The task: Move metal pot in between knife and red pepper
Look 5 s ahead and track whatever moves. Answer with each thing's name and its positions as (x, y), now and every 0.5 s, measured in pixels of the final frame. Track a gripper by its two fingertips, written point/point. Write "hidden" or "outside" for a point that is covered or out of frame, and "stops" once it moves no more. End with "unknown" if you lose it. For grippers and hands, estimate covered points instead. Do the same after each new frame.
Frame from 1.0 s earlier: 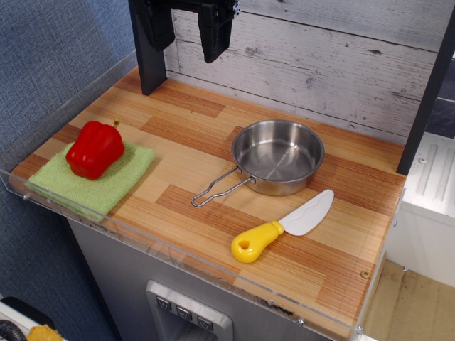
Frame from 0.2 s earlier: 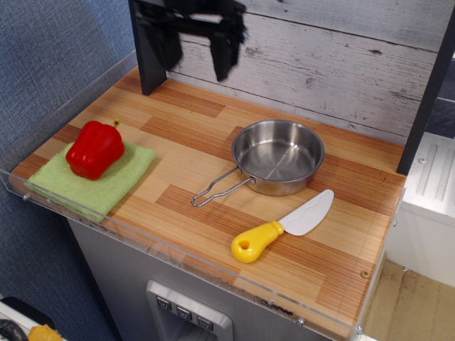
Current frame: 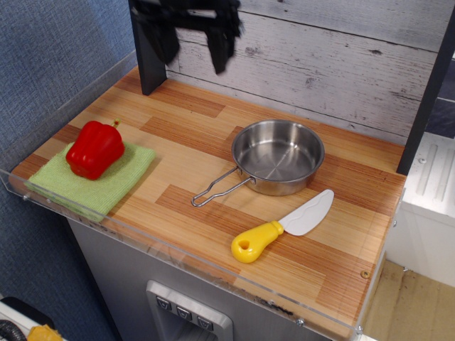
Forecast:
metal pot with wire handle: (274, 158) (274, 158) (274, 158) (274, 158) (277, 161) (272, 126) (266, 92) (214, 108) (176, 147) (205, 176) (232, 184)
black robot gripper: (168, 63)/(219, 73) (190, 102)/(236, 111) (211, 127)/(257, 137) (213, 148)/(257, 160) (227, 168)/(250, 172) (222, 132)/(238, 136) (217, 96)/(227, 99) (171, 114)/(180, 116) (134, 150)/(143, 152) (163, 175)/(171, 177) (191, 177)/(200, 180)

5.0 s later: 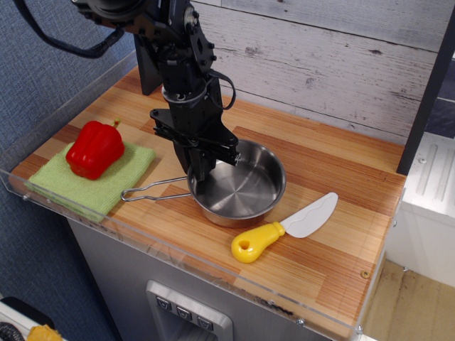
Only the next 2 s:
metal pot with wire handle: (232, 184) (205, 183) (198, 182) (204, 186) (205, 188)
black robot gripper: (191, 177)/(200, 180) (163, 177)/(172, 181) (155, 176)/(165, 180) (159, 181)/(174, 186) (156, 179)/(179, 188)

